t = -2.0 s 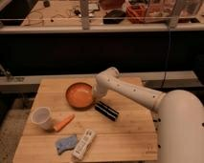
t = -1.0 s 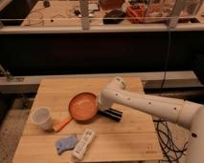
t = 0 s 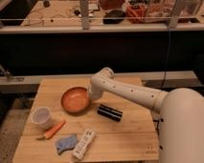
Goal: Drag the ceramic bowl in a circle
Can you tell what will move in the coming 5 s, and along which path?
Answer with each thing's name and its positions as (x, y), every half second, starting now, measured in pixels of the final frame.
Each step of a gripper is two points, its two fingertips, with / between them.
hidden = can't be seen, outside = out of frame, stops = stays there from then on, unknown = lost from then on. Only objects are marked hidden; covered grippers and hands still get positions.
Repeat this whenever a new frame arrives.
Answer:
orange ceramic bowl: (76, 100) (86, 97) (94, 101) (87, 110) (77, 113) (76, 105) (82, 99) (92, 102) (89, 109) (78, 116) (74, 109)
black grooved bar: (110, 113) (111, 114) (114, 116) (115, 118) stops
robot's right gripper: (91, 101)/(90, 101) (100, 98)/(99, 97) (110, 103)/(109, 103) (103, 112)/(102, 111) (94, 113)/(93, 112) (90, 103)/(89, 103) (97, 99)/(96, 99) (109, 103)/(108, 102) (105, 112)/(104, 111) (96, 115)/(95, 115) (91, 107)/(90, 107)

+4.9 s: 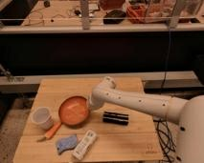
orange ceramic bowl: (74, 111) (76, 100) (79, 105) (81, 109) (82, 112) (77, 108) (71, 105) (80, 99) (81, 105) (83, 111) (80, 109)
robot's right gripper: (91, 109)/(90, 109) (92, 100)/(91, 100) (104, 99)/(103, 99) (108, 107)/(107, 107) (97, 114)/(96, 114) (91, 111)/(89, 111) (88, 102)/(87, 102) (96, 98)/(95, 98) (105, 101)/(103, 100) (101, 111)/(100, 111) (93, 114)/(92, 114)

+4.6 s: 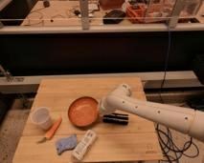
orange ceramic bowl: (84, 112) (79, 108) (74, 104) (73, 101) (86, 99) (86, 107) (78, 111) (73, 111) (74, 101) (82, 96) (89, 101)
robot's right gripper: (100, 113)/(98, 113) (90, 112)/(89, 112) (84, 103)/(83, 103) (91, 99)/(89, 99) (102, 102)/(101, 101) (102, 108)/(100, 108) (94, 113)/(93, 113) (89, 107)/(87, 107) (89, 97)/(88, 97) (101, 96)/(99, 96) (106, 101)/(104, 101)

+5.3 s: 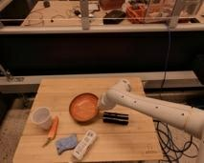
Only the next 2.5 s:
orange ceramic bowl: (84, 108) (74, 114) (74, 104) (78, 97) (85, 99) (85, 104)
robot's right gripper: (101, 109)/(100, 108) (91, 112)/(89, 112) (86, 102)/(85, 102) (95, 97)/(94, 96) (100, 100)/(99, 100) (99, 112)/(98, 112)

